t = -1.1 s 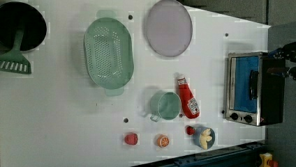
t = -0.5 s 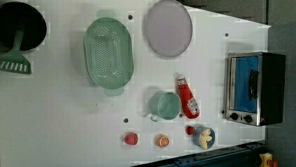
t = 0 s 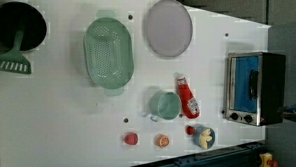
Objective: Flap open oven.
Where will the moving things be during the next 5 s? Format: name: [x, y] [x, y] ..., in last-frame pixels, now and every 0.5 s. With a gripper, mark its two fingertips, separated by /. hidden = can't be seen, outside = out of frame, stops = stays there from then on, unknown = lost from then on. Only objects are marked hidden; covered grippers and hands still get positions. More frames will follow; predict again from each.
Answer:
blue oven door with black handle: [246, 84] [246, 84] [246, 84] [246, 84] [246, 84] [246, 84] [246, 84] [242, 84] [238, 84] [234, 83] [228, 83]
robot gripper: [278, 110]/[281, 115] [271, 108]/[274, 111] [274, 99]/[277, 101] [271, 90]/[274, 92] [259, 86]/[262, 87] [253, 83]/[257, 85] [250, 83]/[254, 84] [242, 83]/[245, 84] [233, 83]/[236, 84] [224, 83]/[228, 84] [217, 83]/[220, 84]

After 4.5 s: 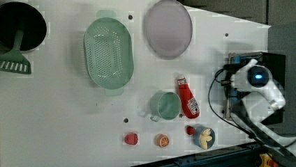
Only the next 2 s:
blue oven door with black handle: [234, 83] [228, 83] [222, 83] stops
robot gripper: [225, 83]/[228, 84] [217, 83]/[220, 84] [209, 83]/[212, 84] [205, 81]/[208, 83] [240, 75]/[244, 78]

